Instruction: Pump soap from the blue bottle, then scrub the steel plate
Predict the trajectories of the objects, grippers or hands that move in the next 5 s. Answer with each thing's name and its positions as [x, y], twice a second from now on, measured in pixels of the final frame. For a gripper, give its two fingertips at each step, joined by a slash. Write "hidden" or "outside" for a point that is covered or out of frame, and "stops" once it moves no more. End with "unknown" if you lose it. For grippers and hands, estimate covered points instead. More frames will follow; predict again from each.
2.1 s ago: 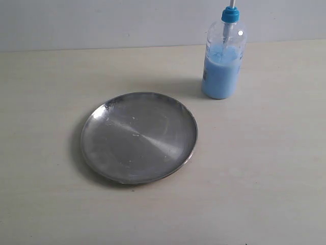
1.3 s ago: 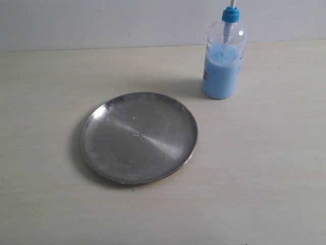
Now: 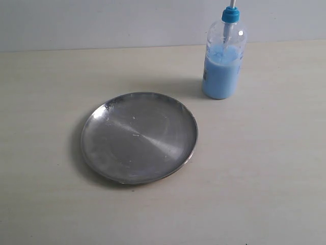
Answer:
blue soap pump bottle: [224, 57] [224, 57] [224, 57] [224, 57] [224, 57] [224, 57] [224, 57] [224, 57] [224, 57] [222, 57] [217, 56]
robot's right gripper: outside outside outside [307, 66]/outside [256, 95]/[312, 83] [246, 87]/[299, 77] [226, 76]/[273, 67] [206, 73]/[250, 69] [202, 67]/[244, 63] [200, 59]/[241, 58] [202, 57]/[236, 55]

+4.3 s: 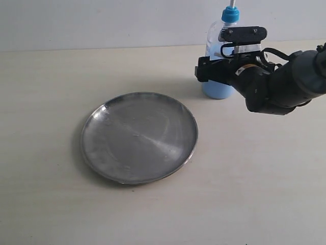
blue soap pump bottle: [224, 57] [219, 57] [214, 56] [190, 56] [184, 54] [182, 54] [177, 56] [173, 62] [172, 62] stops
robot's right gripper: [200, 63]/[241, 61] [199, 58]/[238, 56] [195, 58]/[228, 53] [172, 64]/[200, 47] [164, 65]/[185, 39] [175, 73]/[191, 46] [167, 82]/[174, 53] [166, 84]/[171, 55] [164, 85]/[170, 56] [163, 86]/[168, 57] [162, 85]/[168, 56]

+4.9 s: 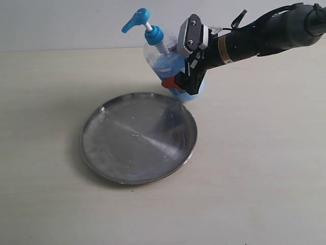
robot's left gripper: outside outside outside outside outside [90, 21]/[90, 21] [123, 27]/[123, 27] [131, 33]/[131, 33] [129, 6]/[130, 6] outside outside

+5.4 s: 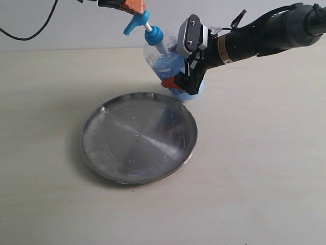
robot's left gripper: [146, 6]/[146, 6] [142, 9]/[142, 9] [143, 11]/[144, 11] [148, 9]/[148, 9] [148, 7]/[149, 6] [148, 11]/[149, 11] [148, 11]/[149, 11] [148, 11]/[149, 11] [157, 36]/[157, 36] outside [133, 2]/[133, 2]
robot's right gripper: [162, 84]/[168, 56] [162, 84]/[168, 56] [163, 84]/[169, 55] [163, 84]/[169, 55] [161, 86]/[166, 58] [161, 86]/[166, 58] [160, 86]/[165, 58] [159, 86]/[165, 58] [156, 88]/[161, 60] stops

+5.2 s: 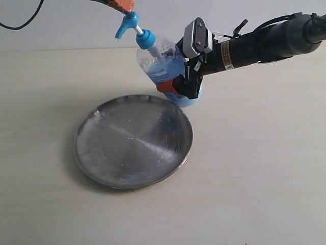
blue soap pump bottle: [166, 65] [167, 65] [169, 65] [169, 65] [169, 66] [170, 67] [169, 67] [171, 64] [183, 53] [188, 54] [187, 58]
round steel plate: [133, 142] [133, 142] [133, 142] [133, 142] [133, 142] [133, 142] [131, 143] [128, 145] [125, 148] stops
robot's left gripper: [133, 4]/[134, 4] [133, 9]/[133, 9] [138, 13]/[138, 13] [141, 14]/[141, 14] [147, 15]/[148, 15] [150, 31]/[150, 31] [159, 37]/[159, 37] outside outside outside outside
robot's right gripper: [156, 87]/[161, 60] [156, 87]/[161, 60] [158, 87]/[163, 59] [158, 87]/[163, 59] [155, 87]/[160, 59] [155, 87]/[159, 59] [156, 87]/[160, 59] [153, 86]/[158, 59] [161, 61]/[173, 41] [169, 53]/[183, 39] [167, 62]/[181, 50]

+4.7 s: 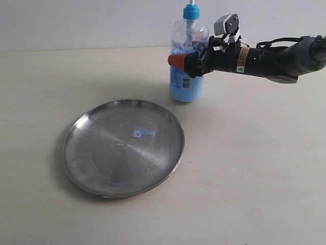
robot's left gripper: outside outside outside outside outside outside outside [82, 27]/[83, 27] [57, 44]/[57, 44] [57, 35]/[57, 35] [63, 40]/[64, 40]
robot's right gripper: [168, 58]/[183, 46] [166, 66]/[178, 52] [165, 63]/[179, 49] [166, 52]/[182, 35] [182, 27]/[198, 11] [187, 9]/[206, 3] [192, 3]/[214, 2] outside [209, 67]/[209, 68] [298, 33]/[298, 32] outside

